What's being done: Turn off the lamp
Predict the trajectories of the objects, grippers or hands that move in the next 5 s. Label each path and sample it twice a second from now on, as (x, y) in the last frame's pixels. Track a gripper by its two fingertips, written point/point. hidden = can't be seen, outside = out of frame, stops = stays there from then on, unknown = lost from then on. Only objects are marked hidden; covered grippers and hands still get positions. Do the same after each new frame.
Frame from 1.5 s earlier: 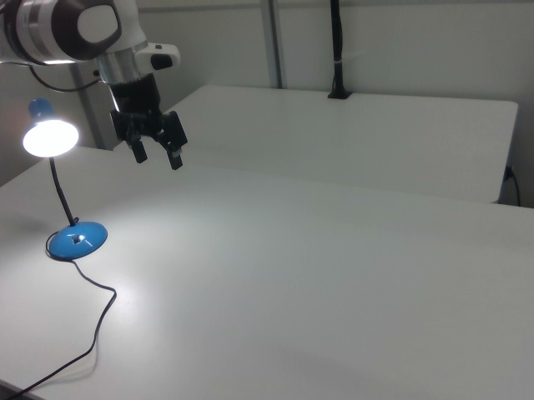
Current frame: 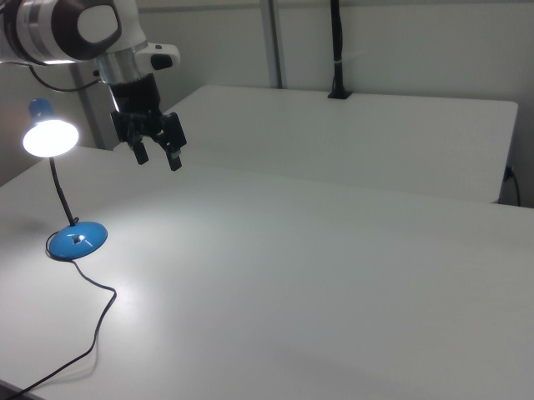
gripper: (176, 169)/(147, 163) (166, 172)/(160, 171) (163, 172)/(162, 172) (142, 181)/(142, 181) (101, 215)/(101, 215) (90, 223)/(90, 223) (85, 234)/(85, 234) (80, 237)/(79, 237) (78, 240)/(77, 240) stops

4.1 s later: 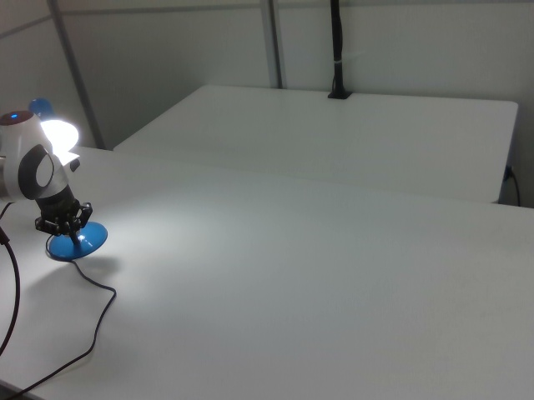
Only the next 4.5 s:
gripper: (78, 241)/(77, 241) (79, 244)/(78, 244) (78, 243)/(78, 244) (78, 240)/(78, 240) (79, 243)/(78, 243) (82, 253)/(81, 253) (129, 218)/(128, 218) (164, 177)/(148, 176) (180, 162)/(144, 159) (194, 149)/(158, 145)

